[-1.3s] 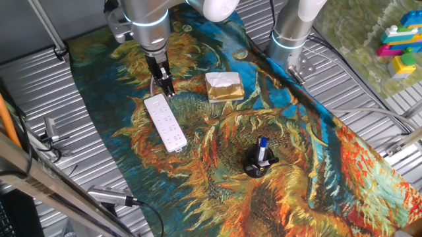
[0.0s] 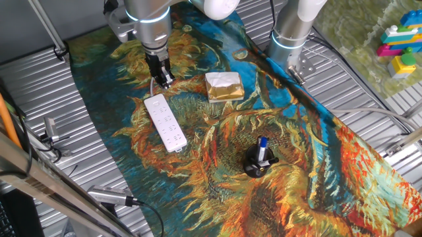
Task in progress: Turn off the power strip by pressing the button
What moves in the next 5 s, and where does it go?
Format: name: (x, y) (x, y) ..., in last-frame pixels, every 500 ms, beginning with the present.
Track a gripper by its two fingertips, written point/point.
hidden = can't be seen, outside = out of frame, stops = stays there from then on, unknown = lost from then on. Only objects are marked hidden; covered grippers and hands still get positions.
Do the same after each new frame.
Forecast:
gripper: (165, 89)/(162, 86) (165, 87)/(165, 87) (165, 87)/(165, 87) (165, 87)/(165, 87) (164, 89)/(164, 89) (155, 92)/(155, 92) (150, 94)/(150, 94) (150, 99)/(150, 99) (151, 102)/(151, 102) (152, 102)/(152, 102) (154, 101)/(154, 101)

